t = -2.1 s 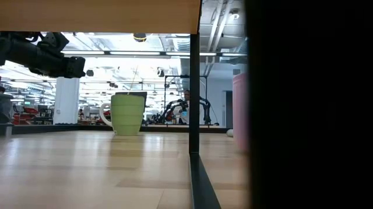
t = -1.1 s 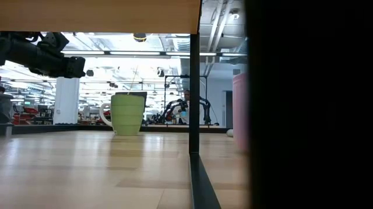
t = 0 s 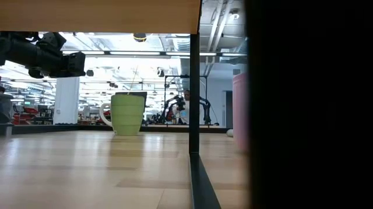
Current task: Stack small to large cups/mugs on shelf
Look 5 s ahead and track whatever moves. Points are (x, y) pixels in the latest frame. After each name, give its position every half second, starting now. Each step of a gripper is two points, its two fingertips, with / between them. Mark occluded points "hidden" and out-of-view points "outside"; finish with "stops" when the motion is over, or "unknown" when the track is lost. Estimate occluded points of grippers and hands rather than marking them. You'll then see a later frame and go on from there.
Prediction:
robot's left gripper: (81, 76)/(85, 76) (81, 76)/(85, 76) (88, 71)/(91, 71) (97, 56)/(99, 55) (98, 57)/(100, 56) (95, 71)/(96, 71) (94, 73)/(96, 73) stops
robot's right gripper: (304, 77)/(314, 76) (304, 77)/(314, 75) (304, 77)/(314, 75) (299, 72)/(308, 72) (294, 67)/(301, 68) (283, 63)/(288, 64) (269, 68)/(274, 69) (251, 52)/(255, 54) (237, 37)/(240, 41) (239, 38)/(243, 45) (249, 46)/(255, 56)

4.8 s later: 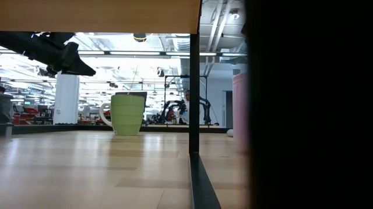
robot's right gripper: (241, 37)/(245, 47) (259, 58)/(265, 68) (269, 76)/(275, 86) (264, 71)/(269, 83) (263, 70)/(269, 84) (262, 67)/(270, 86) (257, 63)/(265, 83) (260, 61)/(267, 82) (259, 66)/(268, 85) (261, 63)/(270, 83) (255, 57)/(264, 79)

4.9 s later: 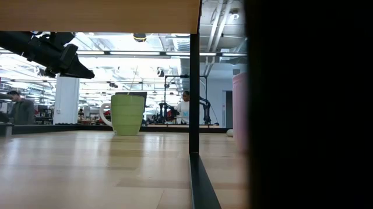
pink mug: (269, 112) (269, 112) (269, 112) (269, 112) (263, 111) (258, 111) (260, 111) (266, 111) (262, 103) stops
robot's right gripper: (255, 57)/(264, 79) (256, 57)/(264, 79) (257, 69)/(266, 89) (256, 76)/(265, 96) (259, 90)/(271, 108) (257, 89)/(268, 107) (259, 94)/(264, 104) (260, 97)/(263, 101) stops

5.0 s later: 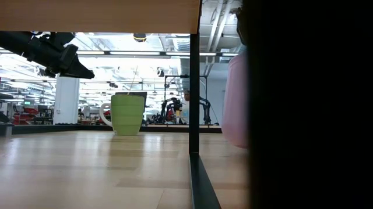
pink mug: (262, 103) (262, 103) (256, 105) (232, 94) (196, 63) (165, 33) (147, 10) (123, 29) (90, 60) (106, 103) (113, 113)
robot's right gripper: (261, 98)/(261, 98) (259, 99)/(259, 99) (252, 96)/(252, 96) (231, 90)/(231, 90) (199, 57)/(199, 57) (173, 27)/(173, 27) (166, 11)/(166, 11) (139, 28)/(139, 28) (104, 55)/(104, 55) (120, 97)/(120, 97) (125, 101)/(126, 101)

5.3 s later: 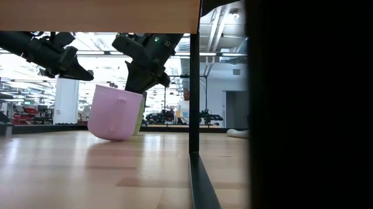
robot's left gripper: (91, 80)/(93, 79) (91, 80)/(93, 79) (91, 80)/(93, 79) (91, 84)/(93, 83) (91, 82)/(93, 82) (92, 82)/(94, 81) (92, 82)/(94, 81) (98, 72)/(99, 71) (101, 66)/(102, 63) (103, 58)/(103, 56) (103, 55)/(104, 53)
robot's right gripper: (124, 100)/(126, 101) (124, 100)/(126, 101) (125, 101)/(127, 102) (114, 95)/(120, 97) (116, 82)/(124, 85) (143, 43)/(150, 47) outside outside outside (290, 8)/(295, 14) (279, 10)/(282, 15)

